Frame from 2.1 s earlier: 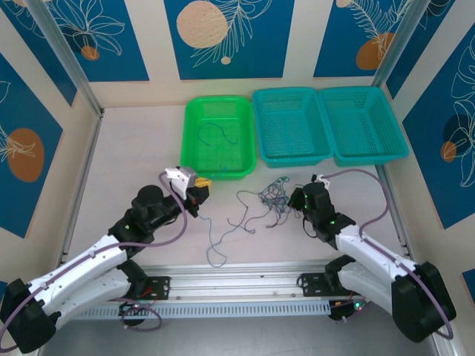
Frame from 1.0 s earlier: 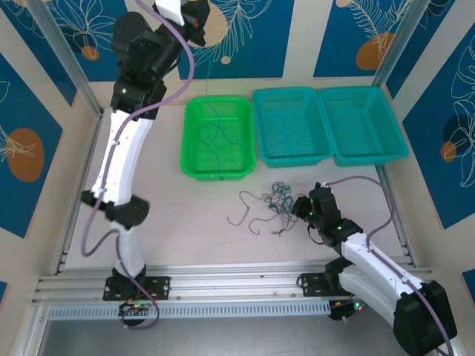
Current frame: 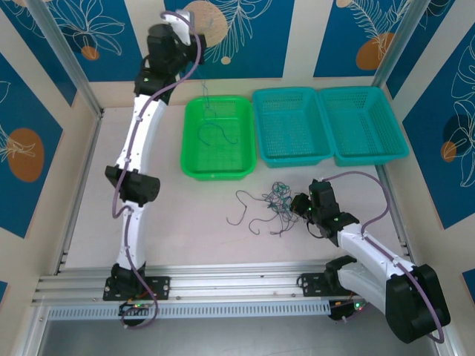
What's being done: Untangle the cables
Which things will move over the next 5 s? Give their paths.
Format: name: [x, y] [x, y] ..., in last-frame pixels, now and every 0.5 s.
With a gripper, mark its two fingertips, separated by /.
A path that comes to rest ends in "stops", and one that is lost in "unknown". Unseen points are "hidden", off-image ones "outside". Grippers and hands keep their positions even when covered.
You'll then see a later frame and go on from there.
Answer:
blue cable: [207, 104] [216, 129] [217, 141] stops
blue cable: [286, 202] [286, 202] [287, 203] [284, 202] [280, 201] [280, 202] [286, 203] [291, 203] [275, 187] [237, 156] [218, 151]
black cable: [256, 205] [257, 205] [257, 205] [257, 205] [250, 211] [225, 236] [221, 238] stops
black cable: [279, 214] [280, 214] [280, 214] [278, 214] [270, 219] [251, 240] stops
green cable: [281, 200] [282, 200] [282, 200] [279, 199] [269, 205] [245, 235] [241, 243] stops
robot's left gripper: [203, 36]/[203, 36] [217, 113]/[219, 113] [200, 116]/[224, 117] [181, 134]/[205, 138] [235, 197]/[246, 223] [232, 188]/[245, 215] [226, 191]/[240, 218] [224, 204]/[234, 231] [223, 209]/[233, 236] [200, 194]/[220, 216] [189, 200]/[212, 216]
robot's right gripper: [295, 200]/[296, 201] [297, 201]/[298, 201] [300, 203]/[300, 203] [295, 200]/[295, 200] [283, 194]/[283, 194] [257, 200]/[270, 200] [293, 198]/[303, 202] [293, 200]/[294, 200] [288, 189]/[288, 189] [238, 146]/[239, 146] [223, 142]/[232, 141]

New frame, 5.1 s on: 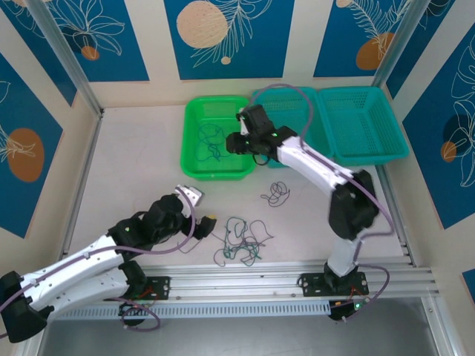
black cable: [219, 239] [219, 237] [220, 237] [221, 237] [229, 219] [232, 219] [240, 202] [236, 203] [253, 174] [280, 128] [311, 79]
black cable: [249, 240] [249, 240] [249, 240] [249, 240] [244, 234] [244, 234] [238, 220] [238, 228] [227, 214] [220, 212] [214, 212]
green cable: [240, 245] [240, 245] [240, 245] [240, 245] [237, 239] [237, 238] [235, 219] [232, 223] [221, 212] [215, 209] [211, 208]
robot's left gripper: [189, 201]/[213, 217] [186, 204]/[205, 207] [196, 222]/[210, 218] [209, 213]/[209, 213] [219, 187]/[219, 187] [216, 187]/[226, 187] [215, 205]/[227, 223] [230, 199]/[243, 210] [212, 204]/[223, 205] [201, 208]/[218, 208] [196, 209]/[215, 208]
robot's right gripper: [229, 144]/[238, 144] [257, 195]/[266, 195] [250, 200]/[260, 200] [246, 203]/[256, 201] [219, 209]/[228, 199] [217, 195]/[217, 195] [229, 178]/[229, 177] [224, 176]/[224, 176] [262, 148]/[263, 148] [298, 92]/[299, 92] [330, 25]/[331, 26]

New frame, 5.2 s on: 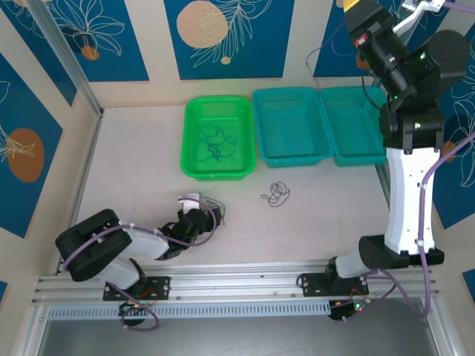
black cable: [323, 59] [313, 76] [282, 126] [281, 141] stops
black cable: [277, 194] [277, 194] [277, 194] [277, 194] [274, 193] [268, 189] [262, 185] [278, 143] [300, 91] [280, 139] [278, 139]
black cable: [212, 212] [197, 211] [175, 220] [171, 228] stops
green cable: [209, 208] [193, 209] [167, 222] [160, 232] stops
robot's left gripper: [195, 209]/[215, 208] [186, 197]/[210, 203] [181, 199]/[206, 205] [199, 187]/[222, 193] [215, 191]/[233, 202] [214, 196]/[232, 207] [210, 196]/[230, 205] [216, 194]/[234, 204] [214, 191]/[228, 207] [198, 192]/[217, 204] [144, 210]/[171, 203]
robot's right gripper: outside [337, 9]/[337, 10] [286, 105]/[287, 105] [289, 102]/[309, 117] [285, 169]/[303, 178] [268, 197]/[282, 203] [270, 185]/[270, 186] [281, 139]/[282, 139] [308, 88]/[308, 88] [292, 112]/[302, 118] [262, 138]/[271, 139]

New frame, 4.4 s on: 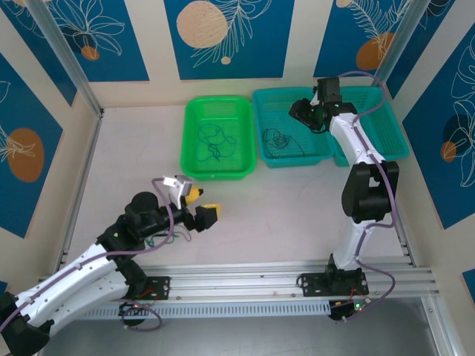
black cable: [171, 228] [171, 228] [170, 228] [171, 229] [173, 231] [174, 231] [175, 230] [179, 228] [183, 227] [198, 218] [221, 204]
green cable: [160, 232] [160, 232] [160, 231] [161, 230] [164, 230] [165, 229] [166, 228] [169, 228] [172, 228] [170, 224] [165, 217]
robot's left gripper: [203, 190]/[220, 205] [155, 206]/[181, 202] [129, 223]/[147, 207] [159, 212]/[159, 212] [179, 208]/[179, 208] [165, 213]/[174, 205] [147, 216]/[161, 206] [141, 222]/[156, 212] [147, 227]/[162, 216] [161, 221]/[161, 221] [152, 225]/[152, 224]
robot's right gripper: [293, 112]/[302, 118] [275, 124]/[285, 127] [202, 208]/[212, 204] [175, 216]/[186, 210] [177, 223]/[187, 215] [172, 227]/[181, 223] [172, 226]/[182, 221] [168, 219]/[177, 215] [172, 215]/[173, 215] [184, 188]/[184, 188] [267, 143]/[267, 143]

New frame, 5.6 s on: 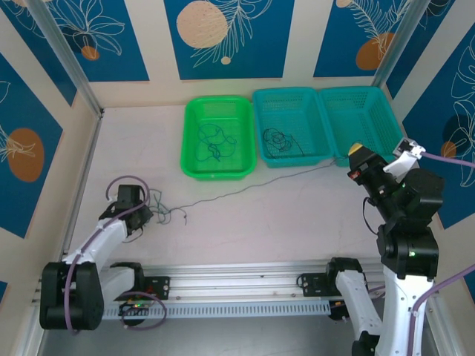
black cable: [249, 188] [236, 210] [223, 224] [217, 226] [214, 225] [212, 225] [217, 227] [226, 223] [225, 223] [241, 224] [273, 216]
green cable: [159, 208] [168, 209] [172, 218] [173, 221] [175, 223] [177, 223] [185, 218] [197, 209] [196, 210] [193, 211] [187, 211]
robot's left gripper: [139, 217]/[140, 217] [137, 198]/[150, 189] [161, 207]/[177, 203] [173, 210]/[173, 210] [174, 210]/[174, 210] [174, 210]/[174, 210] [168, 208]/[168, 208] [177, 202]/[190, 200] [187, 202]/[210, 206] [187, 205]/[187, 205] [183, 205]/[184, 204]
robot's right gripper: [356, 145]/[356, 145] [274, 176]/[274, 176] [224, 219]/[228, 218] [195, 213]/[206, 206] [189, 222]/[203, 208] [195, 209]/[199, 204] [231, 208]/[232, 207] [235, 206]/[244, 202] [234, 211]/[245, 207] [243, 211]/[244, 210] [290, 193]/[290, 193]

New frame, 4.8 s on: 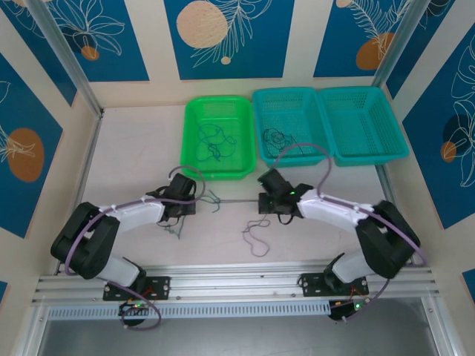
black cable: [253, 225] [304, 203] [300, 171] [292, 156] [284, 142] [280, 133] stops
green cable: [191, 211] [180, 212] [179, 211] [179, 211] [180, 211] [181, 210] [184, 209] [186, 208] [189, 206] [193, 205] [196, 204]
robot's left gripper: [185, 205]/[186, 205] [174, 205]/[174, 205] [162, 192]/[184, 188] [197, 184]/[215, 189] [213, 195]/[231, 203] [167, 195]/[190, 194] [161, 210]/[175, 204] [176, 202]/[176, 202] [185, 202]/[185, 202] [183, 202]/[184, 202] [178, 196]/[179, 196]
robot's right gripper: [267, 203]/[267, 203] [324, 188]/[324, 188] [321, 147]/[321, 147] [312, 95]/[312, 95] [293, 97]/[307, 104] [247, 154]/[261, 153] [213, 211]/[226, 205] [206, 212]/[220, 207] [213, 204]/[226, 201] [220, 191]/[220, 191] [281, 181]/[281, 181]

